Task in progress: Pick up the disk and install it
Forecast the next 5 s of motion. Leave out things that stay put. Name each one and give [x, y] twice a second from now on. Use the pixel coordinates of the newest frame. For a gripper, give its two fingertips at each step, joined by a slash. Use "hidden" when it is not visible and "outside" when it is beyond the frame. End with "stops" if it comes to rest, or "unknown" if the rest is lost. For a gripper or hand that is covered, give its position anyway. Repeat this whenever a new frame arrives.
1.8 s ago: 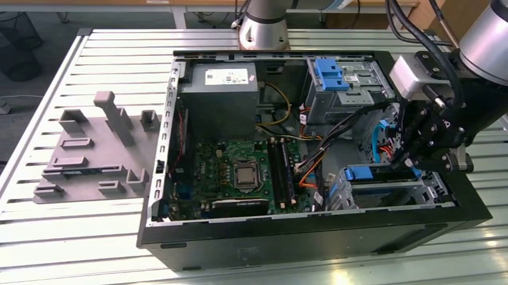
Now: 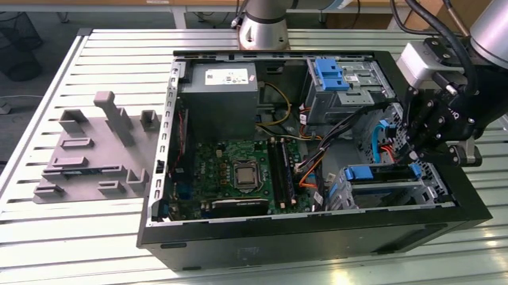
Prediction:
gripper: [402, 158]/[405, 163] [403, 160]/[403, 160] [403, 160]/[403, 160] [403, 160]/[403, 160] [403, 160]/[403, 160] [395, 160]/[396, 161] [396, 159]/[396, 160] [401, 153]/[402, 153] [397, 151]/[397, 152] [401, 143]/[402, 144] [401, 135]/[402, 135]

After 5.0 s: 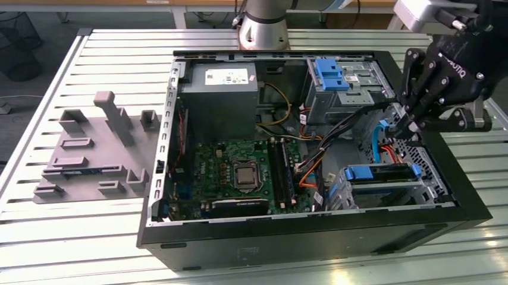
gripper: [401, 135]/[402, 135] [398, 127]/[398, 127] [395, 125]/[395, 126] [392, 122]/[394, 126] [389, 122]/[393, 130] [389, 126]/[393, 133] [390, 130]/[394, 137] [391, 136]/[393, 139] [389, 139]/[391, 142] [387, 141]/[391, 148] [388, 147]/[390, 151]

